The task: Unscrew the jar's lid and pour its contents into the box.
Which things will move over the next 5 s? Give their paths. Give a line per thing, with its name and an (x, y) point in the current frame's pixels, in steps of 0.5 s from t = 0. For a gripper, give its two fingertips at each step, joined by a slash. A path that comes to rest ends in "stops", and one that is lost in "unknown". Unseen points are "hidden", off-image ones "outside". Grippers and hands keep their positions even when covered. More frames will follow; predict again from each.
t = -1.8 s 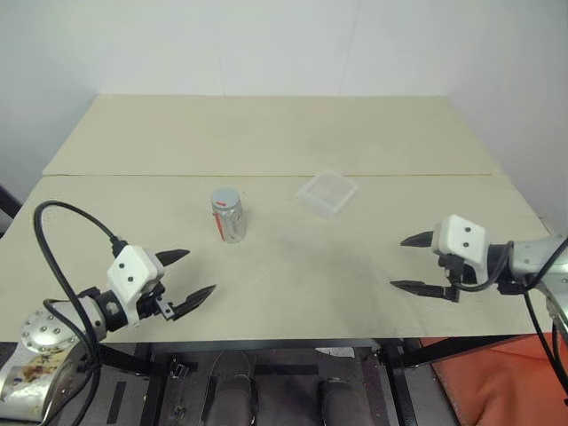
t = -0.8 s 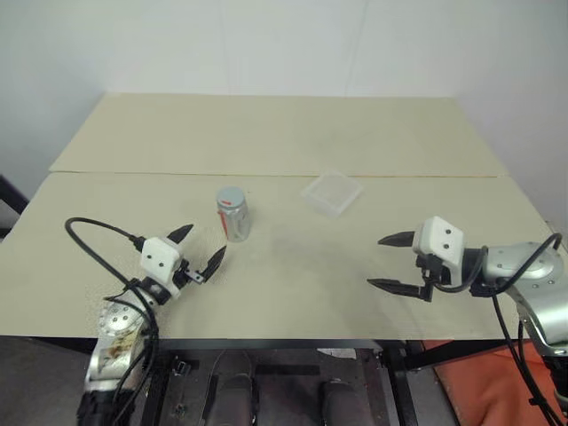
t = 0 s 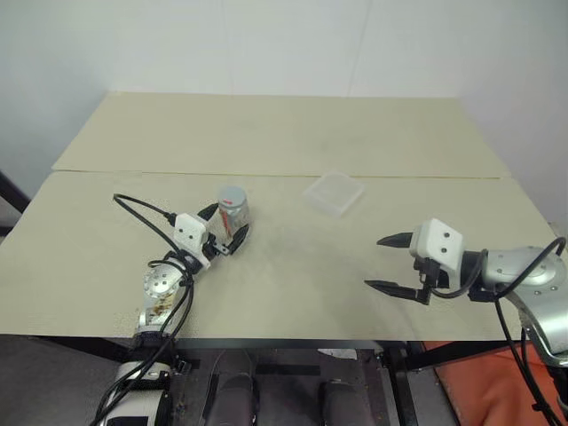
silver jar with red stripe: (235, 217) (238, 217) (254, 217) (275, 215) (282, 213) (282, 213) (277, 222) (290, 235) (308, 248) (302, 240) (294, 224)
gray lid with red mark: (233, 197) (236, 198) (253, 198) (275, 197) (282, 195) (282, 195) (277, 202) (291, 216) (309, 232) (303, 225) (294, 207)
left gripper: (220, 202)/(248, 224) (228, 206)/(248, 219) (246, 208)/(264, 218) (266, 207)/(283, 219) (272, 206)/(289, 218) (272, 206)/(289, 218) (270, 214)/(286, 226) (284, 225)/(295, 243) (301, 236)/(307, 263) (295, 230)/(305, 253) (286, 215)/(300, 234)
right gripper: (376, 243)/(364, 281) (374, 242)/(361, 279) (340, 218)/(319, 250) (299, 190)/(270, 214) (290, 182)/(260, 200) (286, 183)/(262, 198) (278, 189)/(258, 207) (276, 205)/(267, 233) (275, 224)/(280, 263) (298, 211)/(292, 255) (302, 186)/(283, 223)

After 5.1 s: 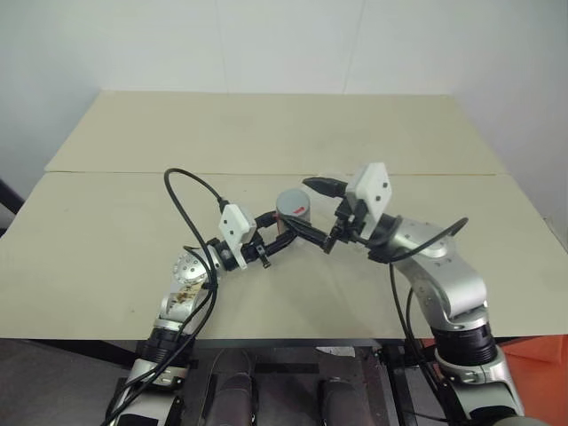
silver jar with red stripe: (293, 220) (294, 218) (294, 218) (295, 217) (288, 256) (293, 258) (297, 260) (299, 260) stops
gray lid with red mark: (293, 203) (294, 202) (294, 202) (295, 201) (290, 237) (295, 239) (299, 242) stops
left gripper: (284, 212)/(299, 230) (285, 210)/(300, 229) (285, 210)/(300, 229) (286, 209)/(301, 227) (284, 241)/(296, 264) (288, 243)/(300, 267) (292, 245)/(304, 270) stops
right gripper: (302, 181)/(280, 216) (302, 185)/(277, 217) (301, 185)/(275, 216) (296, 186)/(275, 207) (280, 220)/(280, 255) (290, 217)/(292, 258) (301, 214)/(305, 260) (303, 211)/(304, 257) (296, 211)/(292, 256) (288, 211)/(280, 254) (298, 213)/(290, 256)

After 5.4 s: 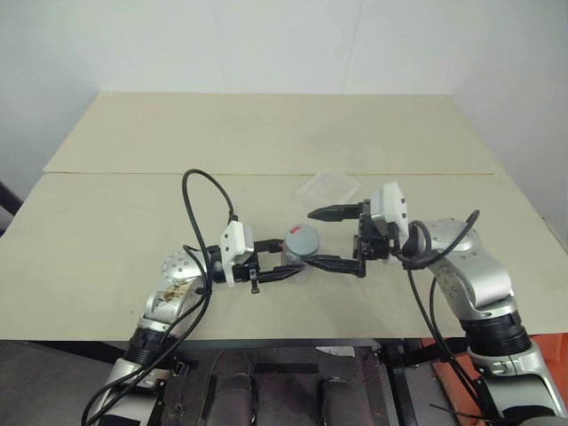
silver jar with red stripe: (300, 256) (298, 257) (299, 257) (301, 258) (302, 259) (302, 259) (302, 260) (303, 262) (296, 249) (289, 232) (285, 200)
gray lid with red mark: (302, 241) (300, 244) (301, 244) (302, 245) (304, 246) (304, 245) (304, 243) (304, 239) (350, 246) (373, 256) (377, 262)
left gripper: (294, 243)/(305, 265) (293, 244)/(304, 268) (294, 245)/(304, 268) (295, 246)/(305, 271) (296, 248)/(306, 272) (296, 247)/(306, 271) (297, 248)/(308, 272) (298, 251)/(310, 275) (291, 239)/(303, 260) (284, 223)/(297, 240) (280, 194)/(293, 207)
right gripper: (307, 216)/(300, 258) (326, 212)/(317, 251) (321, 219)/(314, 262) (307, 221)/(300, 265) (298, 222)/(290, 264) (298, 225)/(292, 260) (297, 224)/(292, 256) (297, 220)/(293, 253) (349, 233)/(336, 254) (377, 245)/(357, 260) (378, 233)/(353, 252)

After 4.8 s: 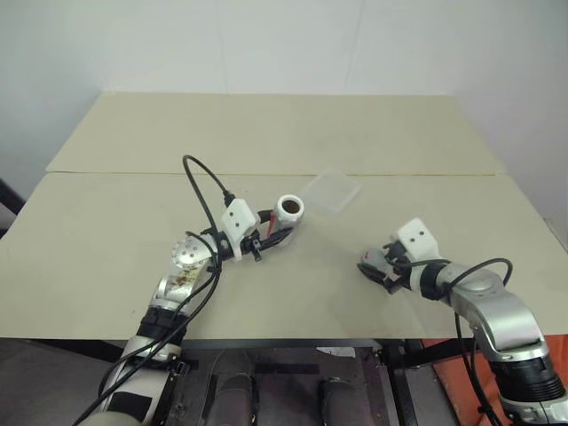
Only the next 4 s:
silver jar with red stripe: (285, 221) (286, 170) (319, 153) (328, 149) (302, 141) (269, 160) (264, 185) (262, 189) (261, 189)
left gripper: (280, 213)/(294, 227) (279, 166)/(291, 176) (317, 153)/(328, 147) (326, 151)/(338, 146) (297, 139)/(307, 130) (261, 154)/(279, 163) (253, 180)/(275, 188) (248, 184)/(280, 198) (223, 215)/(252, 236)
right gripper: (380, 248)/(357, 264) (375, 211)/(346, 233) (378, 216)/(344, 235) (388, 222)/(354, 239) (387, 224)/(352, 241) (377, 223)/(345, 241) (375, 221)/(343, 241) (375, 219)/(343, 239) (361, 225)/(333, 248)

